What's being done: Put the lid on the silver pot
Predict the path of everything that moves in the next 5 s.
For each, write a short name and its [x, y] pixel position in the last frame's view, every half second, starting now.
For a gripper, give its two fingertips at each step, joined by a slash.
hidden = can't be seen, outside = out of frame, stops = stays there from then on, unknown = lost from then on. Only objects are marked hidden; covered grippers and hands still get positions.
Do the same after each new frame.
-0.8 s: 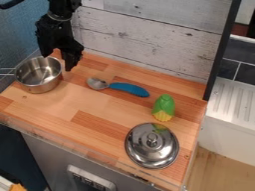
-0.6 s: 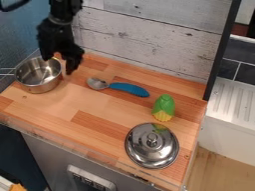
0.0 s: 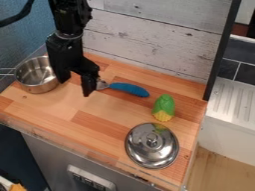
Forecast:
silver lid: [152, 145] [152, 145] [152, 145] [152, 145] [151, 144] [139, 144] [121, 121] [82, 95] [42, 69] [37, 70] [38, 71]
black robot gripper: [63, 83]/[86, 96] [95, 104]/[117, 122] [122, 121]/[143, 141] [137, 133]/[153, 152] [146, 137]/[153, 146] [134, 136]/[141, 146] [115, 112]/[122, 121] [76, 87]/[85, 93] [37, 62]/[48, 65] [29, 64]/[41, 67] [30, 64]/[41, 67]

